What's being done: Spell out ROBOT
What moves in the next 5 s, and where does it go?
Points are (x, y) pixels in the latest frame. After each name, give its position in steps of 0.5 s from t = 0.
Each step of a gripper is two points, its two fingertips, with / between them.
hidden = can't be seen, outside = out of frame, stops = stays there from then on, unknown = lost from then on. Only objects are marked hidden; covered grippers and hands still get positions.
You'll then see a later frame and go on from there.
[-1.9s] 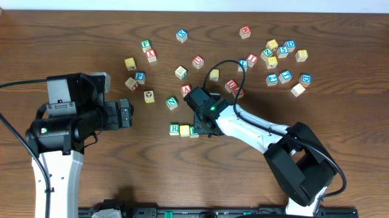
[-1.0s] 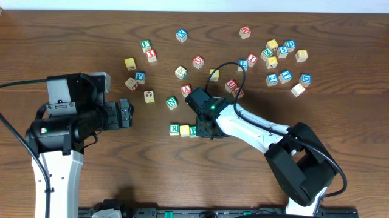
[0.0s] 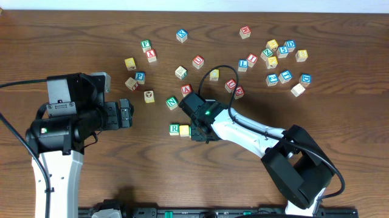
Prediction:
right gripper: (200, 132)/(210, 132) (199, 131)/(209, 131) (199, 131)/(209, 131) (199, 131)/(209, 131) (199, 131)/(210, 131) (199, 131)/(211, 131) (199, 131)/(212, 131) (199, 128)/(214, 128) (211, 113)/(226, 113) (225, 95)/(240, 95) (255, 76)/(266, 85)

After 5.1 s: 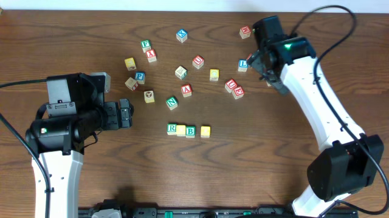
blue T block: hidden hidden hidden (285, 76) (285, 76) hidden hidden hidden (275, 73) (259, 87) (244, 100)
right gripper: (260, 73)/(270, 84) (267, 72)/(277, 83) (274, 71)/(283, 82) (280, 70)/(290, 81) (279, 70)/(289, 81) (279, 73)/(289, 84) (280, 72)/(288, 81) (280, 72)/(288, 81) (272, 68)/(280, 77) (256, 84)/(264, 89) (239, 99)/(249, 101)

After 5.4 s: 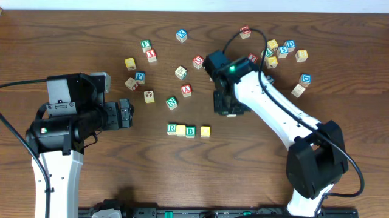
blue T block: (231, 111) (227, 128) hidden hidden hidden hidden hidden hidden hidden hidden hidden
right gripper: (226, 111)/(236, 111) (221, 128)/(231, 128) (212, 131)/(223, 131) (207, 132)/(218, 132) stops

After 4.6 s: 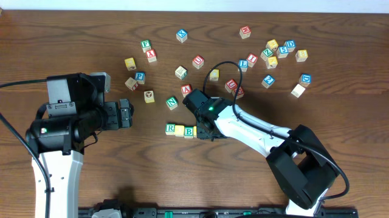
right gripper: (205, 131)/(216, 131) (206, 131)/(217, 131) (206, 130)/(217, 130) (206, 127)/(221, 127) (212, 121)/(227, 121) (215, 124)/(229, 124) (214, 125)/(229, 125) (212, 124)/(226, 124) (212, 126)/(226, 126) (214, 130)/(226, 130) (216, 134)/(225, 134)

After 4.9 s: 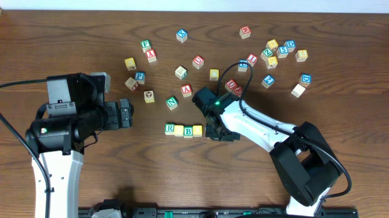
right gripper: (216, 134)/(226, 134) (214, 133)/(222, 133) (213, 132)/(220, 132) (212, 133)/(219, 133) (215, 137)/(221, 137) (207, 147)/(213, 147) (196, 150)/(202, 150) (190, 146)/(196, 146) (190, 142)/(196, 142) (189, 141)/(195, 141) (187, 140)/(194, 140)

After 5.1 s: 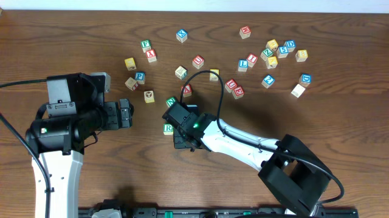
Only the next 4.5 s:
right gripper: (187, 139)/(193, 139) (187, 139)/(193, 139) (189, 143)/(195, 143) (191, 142)/(197, 142) (193, 140)/(199, 140) (193, 140)/(199, 140) (192, 139)/(199, 139) (194, 142)/(200, 142) (198, 145)/(204, 145) (198, 143)/(204, 143)

